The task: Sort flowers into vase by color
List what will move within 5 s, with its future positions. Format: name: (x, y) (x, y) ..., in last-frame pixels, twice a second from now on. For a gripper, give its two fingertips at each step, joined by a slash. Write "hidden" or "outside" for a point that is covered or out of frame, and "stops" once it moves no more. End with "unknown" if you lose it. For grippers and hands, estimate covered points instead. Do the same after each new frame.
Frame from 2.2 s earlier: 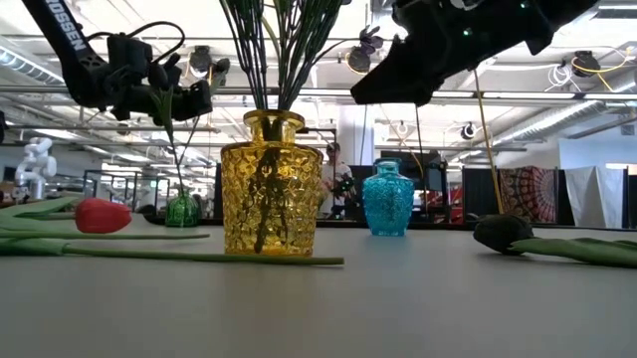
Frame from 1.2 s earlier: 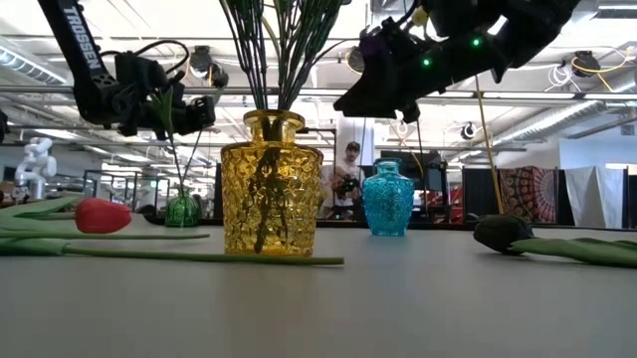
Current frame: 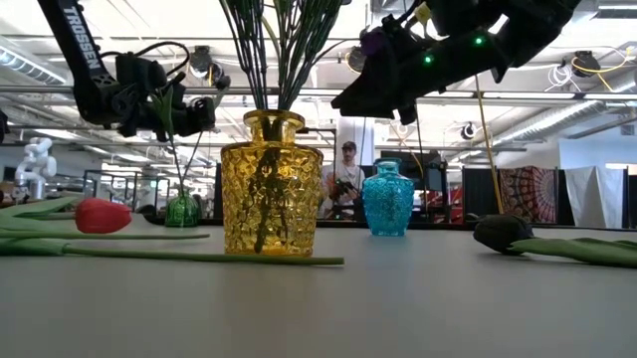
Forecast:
dark tulip with narrow leaf: (205, 124) (206, 126) (208, 127) (208, 128) (209, 132) (212, 136) (215, 141) (221, 146) stops
dark tulip with two spread leaves: (169, 131) (170, 131) (171, 131) (173, 131) (176, 130) (180, 130) (183, 130) stops
robot's left gripper: (216, 126)/(216, 126) (217, 127)/(217, 127) (218, 129)/(218, 129) (218, 129)/(218, 129) (219, 137)/(219, 137) (224, 138)/(224, 138) (225, 143)/(225, 143) (223, 149)/(227, 148) (220, 139)/(224, 138) (216, 124)/(220, 123) (209, 106)/(213, 105)

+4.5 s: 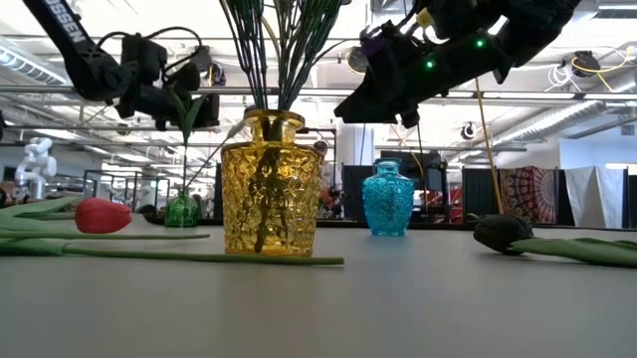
robot's left gripper: (216, 125)/(220, 124) (210, 107)/(214, 106) (197, 84)/(201, 83) (192, 81)/(195, 78) (200, 75)/(202, 71) (190, 66)/(192, 62) (203, 63)/(205, 59) (208, 57)/(212, 54) (223, 60)/(227, 59) (229, 66)/(233, 66) (220, 81)/(224, 82)
robot's right gripper: (337, 113)/(344, 119) (337, 113)/(344, 119) (335, 109)/(342, 117) (329, 94)/(335, 103) (286, 109)/(293, 117) (252, 115)/(260, 123) (251, 120)/(259, 126) (253, 122)/(261, 128) (242, 122)/(249, 128) (255, 86)/(260, 93) (323, 53)/(325, 60)

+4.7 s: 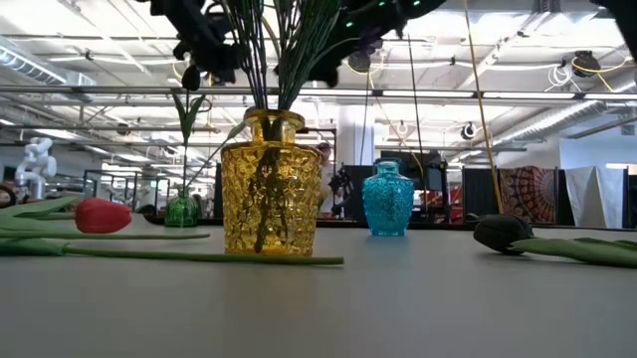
robot's left gripper: (229, 81)/(234, 82) (217, 84)/(221, 85) (225, 103)/(230, 104) (230, 103)/(234, 104) (231, 103)/(239, 105) (237, 108)/(247, 110) (227, 112)/(237, 114) (221, 117)/(232, 119) (222, 121)/(232, 123) (229, 130)/(239, 132) (224, 130)/(235, 133)
robot's right gripper: (277, 71)/(281, 79) (364, 37)/(364, 44) (400, 34)/(400, 34) (404, 41)/(403, 42) stops

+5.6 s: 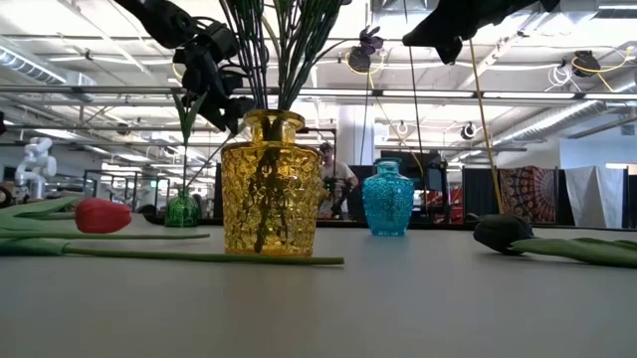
dark tulip with narrow leaf: (221, 146) (221, 146) (221, 146) (221, 146) (221, 146) (221, 145) (219, 138) (217, 131) (212, 119) (202, 97) (190, 83)
robot's left gripper: (224, 131)/(235, 133) (225, 130)/(236, 133) (228, 137)/(238, 140) (225, 137)/(236, 140) (228, 138)/(233, 139) (230, 139)/(231, 139) (233, 138)/(234, 138) (230, 121)/(231, 121) (224, 106)/(225, 106) (214, 89)/(215, 89) (190, 70)/(190, 69)

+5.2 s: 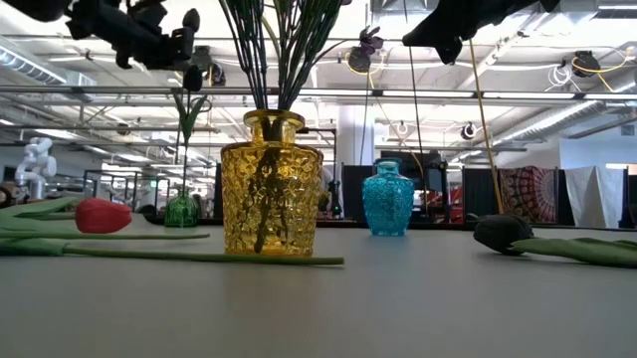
dark tulip with narrow leaf: (185, 79) (184, 94) (188, 112) (188, 110) (189, 113) (190, 118) (192, 120) (198, 127) (212, 143) stops
dark tulip with two spread leaves: (187, 131) (187, 131) (187, 131) (187, 131) (187, 131) (187, 131) (187, 131) (186, 131) (178, 129) stops
robot's left gripper: (189, 69)/(190, 69) (188, 84)/(189, 84) (192, 96)/(193, 96) (192, 96)/(193, 96) (190, 97)/(191, 97) (194, 106)/(195, 106) (193, 113)/(195, 113) (189, 123)/(201, 122) (177, 106)/(190, 106) (177, 62)/(189, 58) (194, 16)/(197, 3)

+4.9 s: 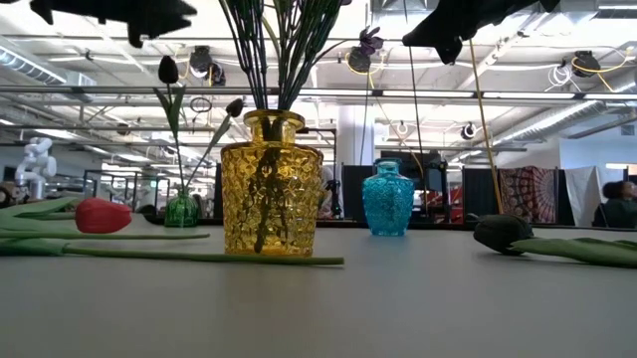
robot's left gripper: (191, 25)/(197, 15) (200, 3)/outside (191, 41)/(181, 25) (177, 28)/(159, 7) (164, 78)/(149, 59) (161, 81)/(145, 63) (166, 85)/(152, 69) (171, 90)/(161, 77) stops
robot's right gripper: (404, 41)/(403, 42) (404, 41)/(403, 42) (404, 41)/(403, 42) (403, 41)/(403, 42) (403, 40)/(403, 41) (406, 42)/(406, 43) (440, 60)/(439, 61) (498, 46)/(496, 49) (567, 76)/(556, 101) outside outside

